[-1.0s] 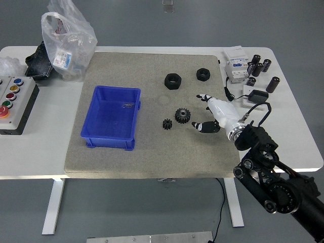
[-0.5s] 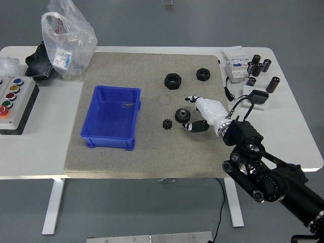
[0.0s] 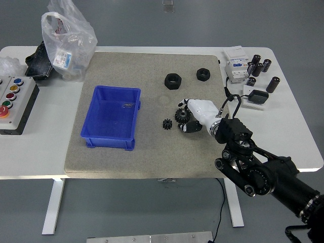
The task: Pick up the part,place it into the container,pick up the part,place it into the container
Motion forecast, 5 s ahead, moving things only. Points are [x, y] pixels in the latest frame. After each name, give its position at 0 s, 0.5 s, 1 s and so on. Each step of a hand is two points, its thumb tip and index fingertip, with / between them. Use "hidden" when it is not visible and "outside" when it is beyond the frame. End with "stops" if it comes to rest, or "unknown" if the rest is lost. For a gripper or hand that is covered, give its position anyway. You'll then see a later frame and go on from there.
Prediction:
large black gear: [183, 115] [180, 114] [125, 101] [113, 115] [109, 132] [108, 135] stops
small black gear: [167, 124] [167, 124] [167, 124] hidden hidden [167, 124] [167, 124] [167, 124] [155, 110] [118, 114] [112, 124]
white and black five-fingered robot hand: [179, 125]/[178, 105] [179, 123]/[176, 106] [126, 112]/[119, 91] [116, 119]/[107, 98] [117, 118]/[107, 95] [156, 124]/[151, 101] [163, 131]/[160, 112] [165, 131]/[162, 121] [154, 117]/[151, 108] [118, 121]/[112, 109] [122, 121]/[112, 102]

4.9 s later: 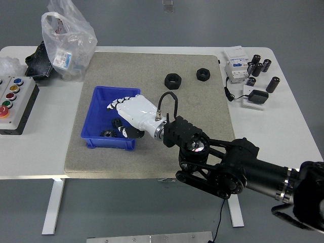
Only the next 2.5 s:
small black gear: [116, 123] [96, 130] stops
white and black five-fingered robot hand: [117, 128]/[107, 109] [140, 94]/[135, 72] [185, 90]/[184, 74] [221, 88]/[224, 75] [245, 95]/[246, 77] [243, 97]/[245, 80]

